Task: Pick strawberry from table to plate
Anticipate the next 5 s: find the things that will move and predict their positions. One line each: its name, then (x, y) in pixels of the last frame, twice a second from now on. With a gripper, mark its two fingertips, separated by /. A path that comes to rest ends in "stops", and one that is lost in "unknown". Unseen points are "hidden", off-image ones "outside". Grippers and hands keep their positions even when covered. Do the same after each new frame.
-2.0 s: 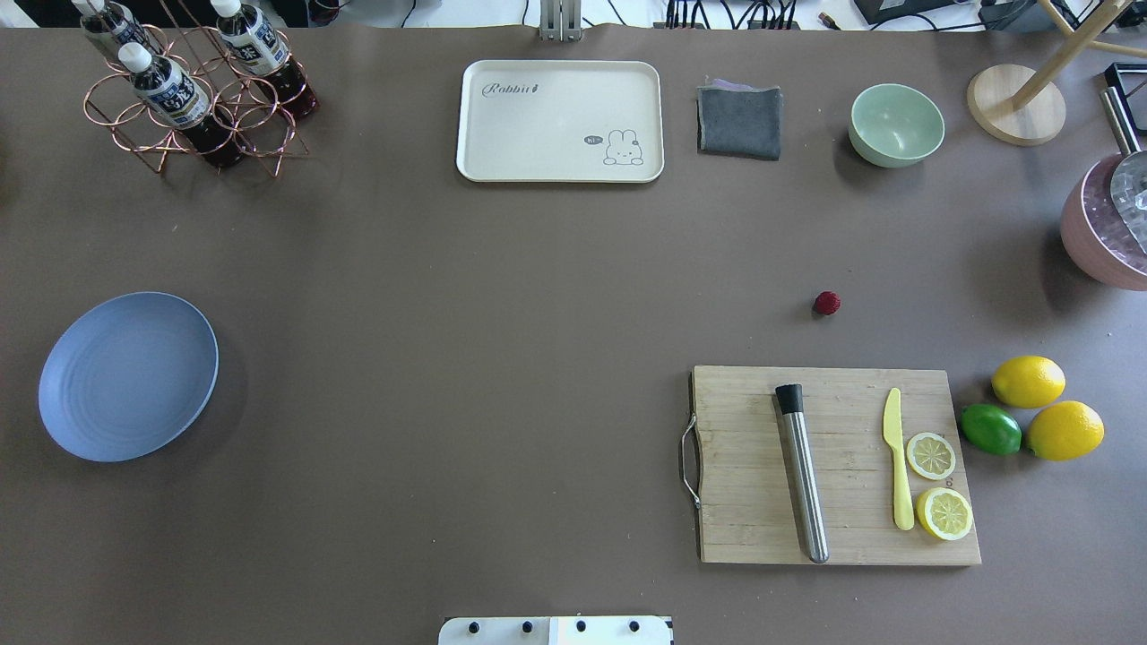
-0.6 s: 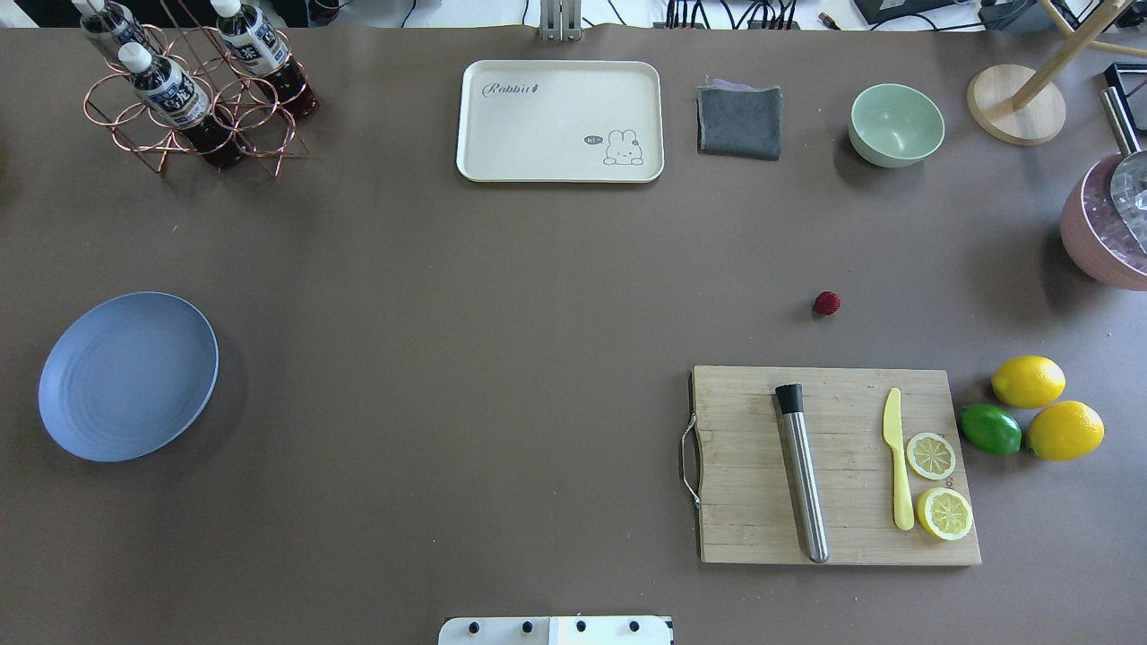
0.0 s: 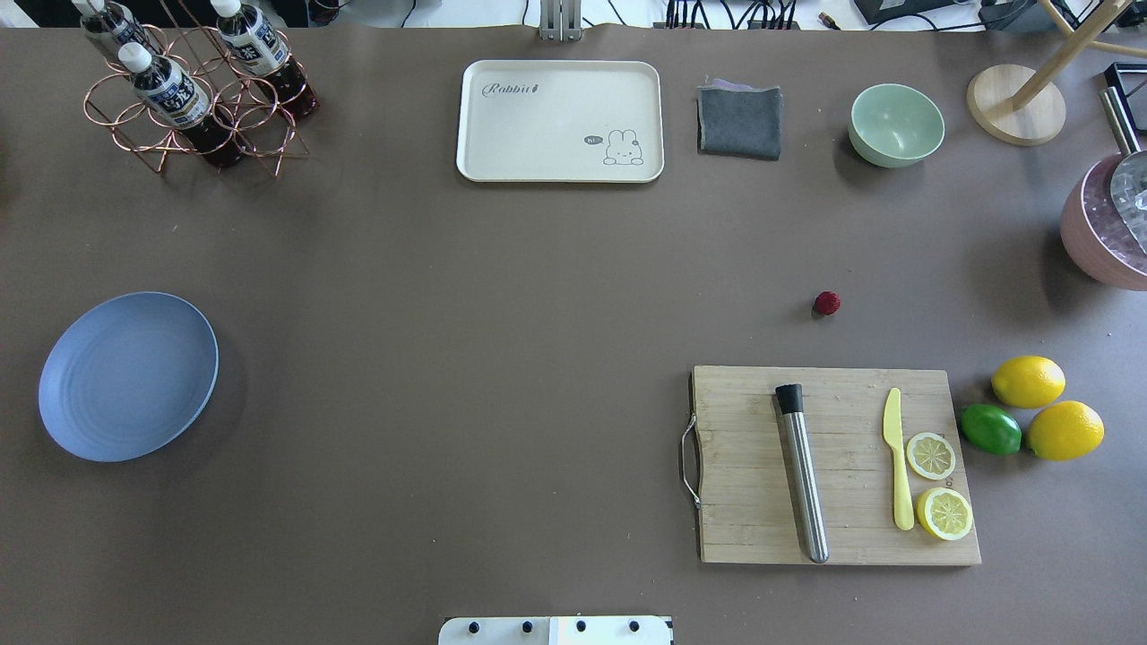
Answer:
blue plate: (129, 376) (129, 376) (129, 376) (129, 376) (129, 376) (129, 376) (129, 376) (129, 376) (154, 365) (226, 305) (336, 264)
robot's left gripper: outside outside outside outside (15, 284)/(59, 301) (50, 317)/(89, 332) (65, 327)/(86, 336) (73, 335)/(91, 343) (86, 339)/(87, 340) (153, 287)/(154, 287) (268, 250)/(270, 250)
robot's right gripper: outside outside outside (1067, 232)/(1139, 227) (1016, 242)/(1086, 239) stops

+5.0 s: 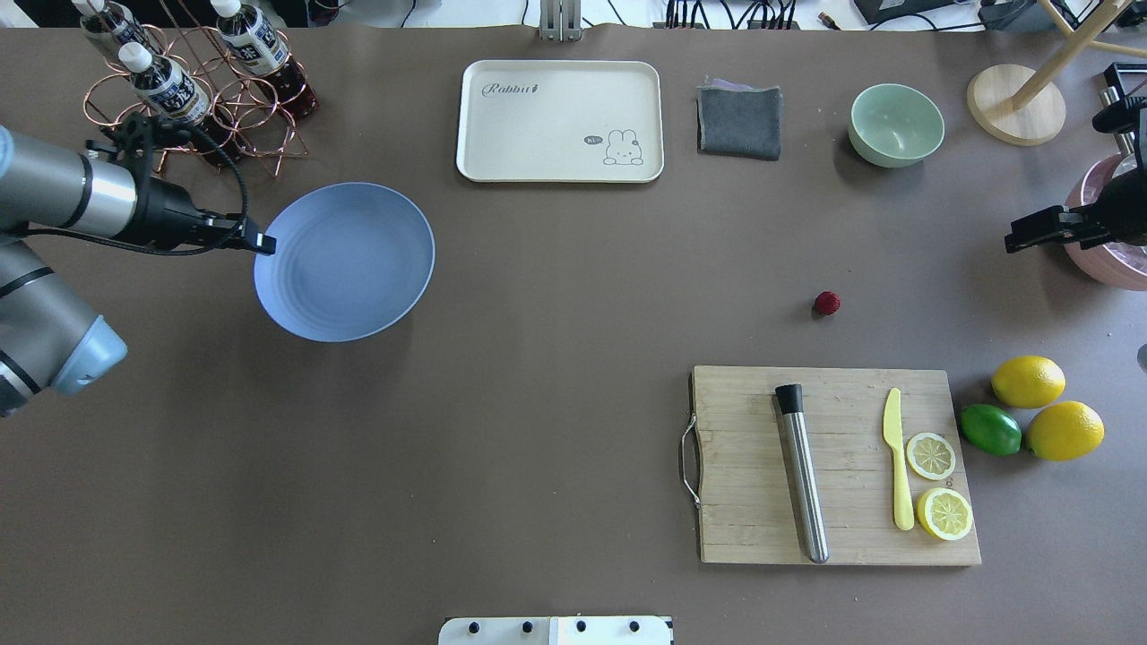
blue plate: (344, 262) (479, 285) (547, 309) stops
red strawberry: (826, 303) (826, 303) (826, 303) (826, 303) (826, 303) (826, 303) (826, 303) (818, 298) (805, 290) (787, 281) (698, 254)
robot's left gripper: (278, 250)/(280, 250) (419, 273)/(421, 273) (466, 294)/(468, 294) (436, 280)/(467, 280) (260, 214)/(309, 215) (86, 186)/(132, 193) (53, 191)/(99, 199) (49, 196)/(95, 205) stops
robot's right gripper: (1010, 245)/(1079, 241) (1009, 244)/(1078, 240) (1003, 247)/(1072, 243) (928, 239)/(995, 240) (840, 257)/(906, 258) (817, 272)/(880, 273) (802, 297)/(858, 297) (803, 303)/(851, 304) (810, 304)/(837, 304) (779, 282)/(801, 283) (688, 252)/(710, 258)

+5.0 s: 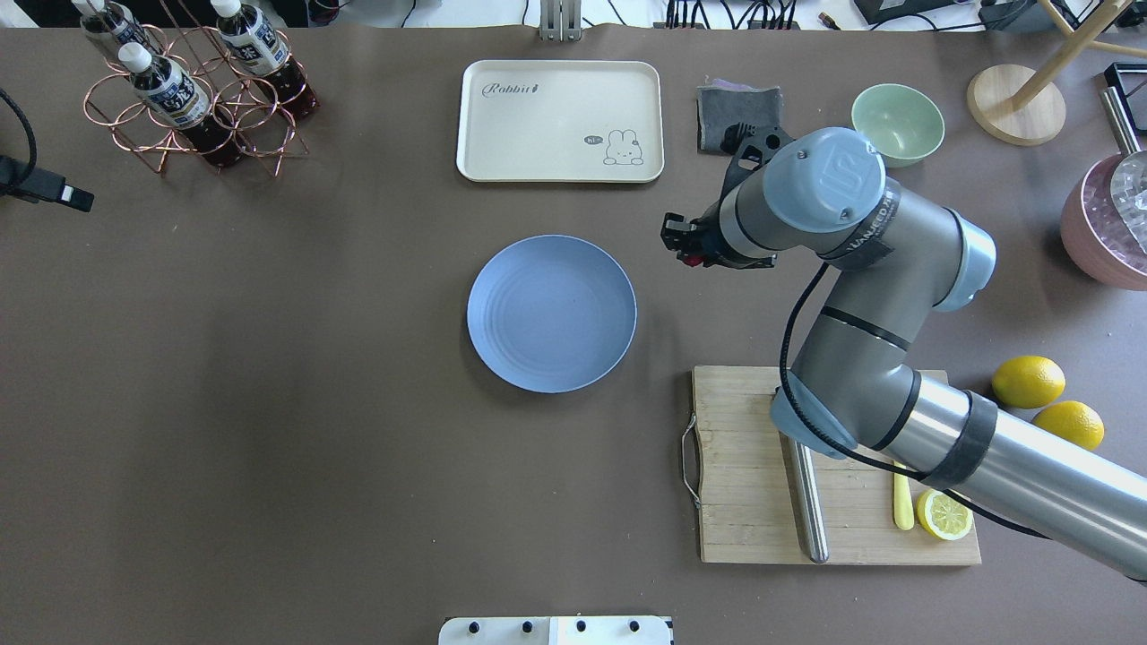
red strawberry: (692, 253) hidden hidden hidden hidden hidden hidden (548, 301) stops
robot's left gripper: (40, 196)/(87, 204) outside outside outside outside outside outside outside outside outside outside
robot's right gripper: (680, 253)/(703, 259) (603, 285)/(626, 292) (558, 320)/(580, 326) (535, 319)/(557, 325) (535, 299)/(557, 305) (540, 299)/(562, 305) (541, 300)/(568, 306) (537, 271)/(599, 286) (646, 230)/(712, 237) (823, 194)/(891, 189) (1051, 178)/(1124, 167)

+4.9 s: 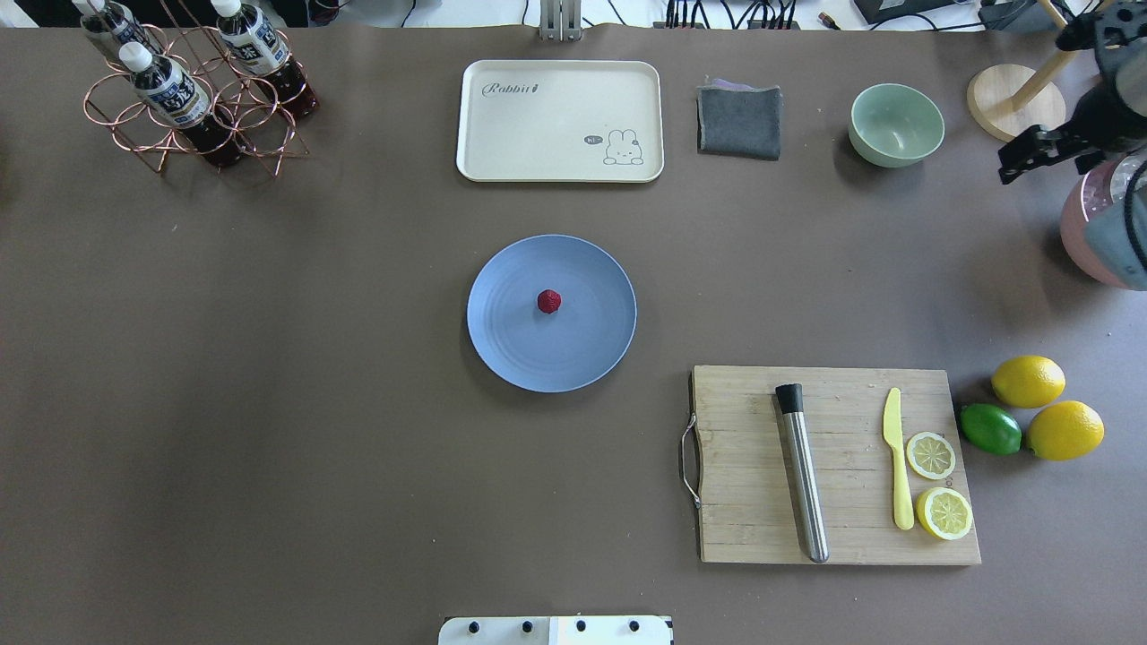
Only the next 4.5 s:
robot's right gripper: (1001, 177)/(1073, 167) outside outside outside outside outside outside outside stops

